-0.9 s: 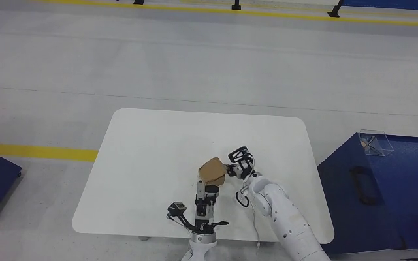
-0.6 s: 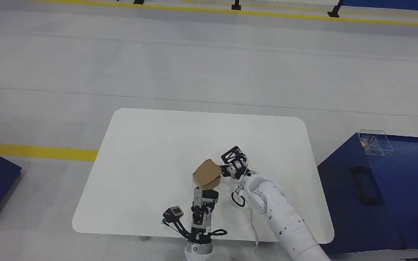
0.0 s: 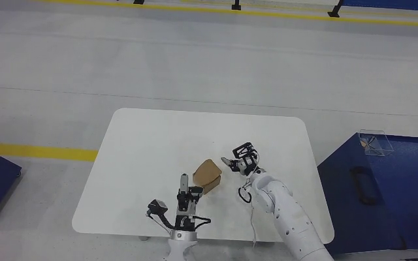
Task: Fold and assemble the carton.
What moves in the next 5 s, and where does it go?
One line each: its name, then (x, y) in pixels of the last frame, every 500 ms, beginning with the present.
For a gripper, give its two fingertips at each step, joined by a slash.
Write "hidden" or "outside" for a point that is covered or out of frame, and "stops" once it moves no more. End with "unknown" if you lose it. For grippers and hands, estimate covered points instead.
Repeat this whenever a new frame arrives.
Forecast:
robot's left gripper: (196, 185)/(184, 175) (190, 189)/(201, 168) (182, 191)/(195, 166) (187, 193)/(201, 169) (190, 187)/(199, 169) (192, 186)/(201, 170) (193, 187)/(202, 170) (192, 187)/(202, 169) (193, 186)/(201, 171) (191, 187)/(200, 172) (188, 187)/(198, 169)
robot's right gripper: (221, 159)/(248, 145) (222, 159)/(249, 145) (218, 159)/(247, 146) (213, 161)/(240, 149) (211, 162)/(238, 149) (209, 164)/(237, 150) (208, 163)/(236, 150) (211, 163)/(239, 149) (208, 166)/(236, 152) (210, 162)/(238, 149) (208, 168)/(235, 153)

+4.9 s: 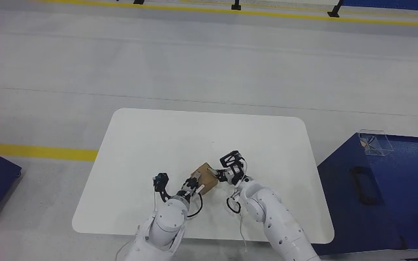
small brown cardboard carton: (204, 179) (206, 180) (206, 180) (203, 184) (201, 187) (203, 185) (208, 185) (215, 186) (221, 188) stops
robot's left gripper: (191, 187)/(199, 171) (181, 184)/(198, 164) (178, 176)/(198, 162) (175, 173)/(208, 189) (182, 178)/(212, 200) (191, 180)/(209, 193) (198, 180)/(213, 183) (209, 191)/(219, 188) (194, 172)/(207, 173) (221, 178)/(233, 183) (226, 182)/(227, 183)
robot's right gripper: (207, 169)/(234, 154) (208, 169)/(234, 153) (215, 155)/(242, 139) (202, 176)/(220, 150) (202, 164)/(225, 143) (202, 164)/(225, 143) (222, 142)/(250, 129) (222, 152)/(250, 136) (230, 148)/(260, 135) stops

